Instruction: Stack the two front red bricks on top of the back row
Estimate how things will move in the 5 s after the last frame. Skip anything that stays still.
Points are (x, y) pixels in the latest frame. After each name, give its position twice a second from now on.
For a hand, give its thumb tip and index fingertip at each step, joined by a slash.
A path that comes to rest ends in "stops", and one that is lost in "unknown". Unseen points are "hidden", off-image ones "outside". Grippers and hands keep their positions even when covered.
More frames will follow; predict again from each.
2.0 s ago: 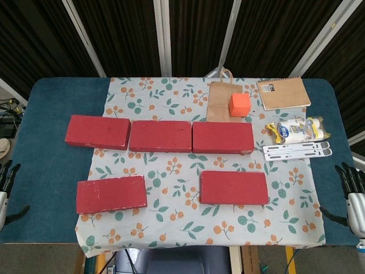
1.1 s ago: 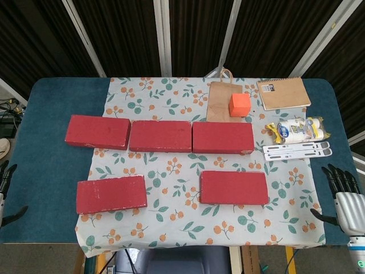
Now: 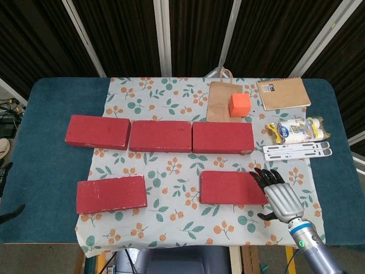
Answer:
red brick: (234, 188) (234, 188) (234, 188) (234, 187) (234, 187) (234, 183) (232, 163) (211, 139) (197, 129) (192, 131) (191, 131)
left robot hand: (25, 205)/(12, 163) (19, 204)/(5, 162) (18, 203)/(2, 161) (21, 203)/(7, 161) (23, 202)/(9, 160) (22, 201)/(8, 160) (20, 199)/(5, 159) (20, 197)/(5, 156) stops
right robot hand: (258, 215)/(250, 172) (232, 211)/(220, 171) (226, 207)/(213, 169) (227, 205)/(215, 169) (229, 204)/(217, 168) (229, 200)/(216, 164) (227, 182)/(213, 143) (206, 157)/(193, 117) (191, 146)/(179, 108) (186, 147)/(174, 112) (187, 147)/(174, 113)

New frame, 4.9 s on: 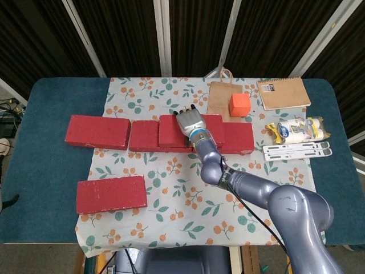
left robot hand: (18, 195)/(3, 155) (20, 195)/(5, 155) (20, 195)/(5, 155) (20, 195)/(5, 155) (20, 194)/(5, 155) (19, 197)/(5, 157) (31, 203)/(20, 162) (53, 207)/(51, 165) (78, 211)/(84, 169) (104, 213)/(113, 174) (112, 212)/(122, 175)
right robot hand: (186, 147)/(174, 112) (188, 147)/(175, 113) (190, 147)/(177, 114) (190, 147)/(178, 112) (189, 147)/(176, 112) (216, 150)/(205, 108) (279, 168)/(283, 125) (306, 198)/(320, 157) (312, 206)/(328, 164) (316, 206)/(333, 164) (320, 205)/(341, 163)

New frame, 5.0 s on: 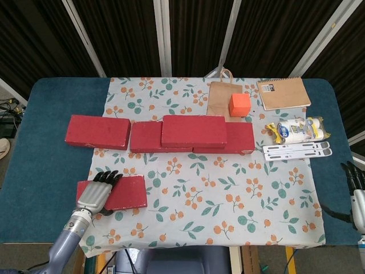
red brick: (112, 195) (109, 194) (105, 187) (102, 165) (104, 133) (115, 125) (122, 127) (125, 128) (129, 129) stops
left robot hand: (112, 212)/(122, 175) (109, 211)/(119, 174) (105, 204)/(115, 168) (101, 182)/(112, 147) (103, 150)/(116, 116) (113, 140)/(125, 108) (121, 141)/(132, 110) (124, 142)/(135, 111) (128, 144)/(139, 112) stops
right robot hand: (320, 205)/(341, 163) (322, 205)/(343, 163) (324, 205)/(345, 164) (324, 204)/(344, 163) (323, 203)/(344, 163) (325, 202)/(345, 163) (324, 202)/(344, 163) (324, 202)/(344, 163) (326, 202)/(346, 163) stops

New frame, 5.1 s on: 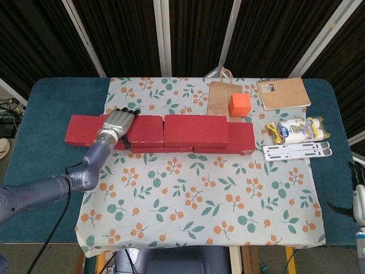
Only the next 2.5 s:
left robot hand: (129, 146)/(140, 112) (130, 145)/(141, 111) (131, 145)/(143, 111) (131, 145)/(143, 111) (125, 143)/(138, 108) (88, 162)/(99, 122)

